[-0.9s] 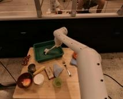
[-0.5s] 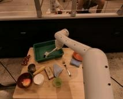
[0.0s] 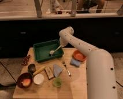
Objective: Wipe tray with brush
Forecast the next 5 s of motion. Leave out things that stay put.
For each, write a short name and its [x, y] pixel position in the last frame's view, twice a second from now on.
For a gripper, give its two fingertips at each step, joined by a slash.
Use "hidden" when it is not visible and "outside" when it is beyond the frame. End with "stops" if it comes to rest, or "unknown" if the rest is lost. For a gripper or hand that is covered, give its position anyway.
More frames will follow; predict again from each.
white dish brush: [56, 50] [53, 48] [54, 48] [54, 48] [55, 48] [49, 49] [54, 50] [57, 48] [52, 49] [51, 49] [51, 49]
robot's right gripper: [62, 47]/[62, 46] [59, 44]/[59, 44] [56, 47]/[56, 47] [62, 46]/[61, 46] [60, 44]/[60, 44] [56, 46]/[55, 45] [61, 46]/[60, 46] [63, 45]/[63, 44] [58, 45]/[57, 44] stops

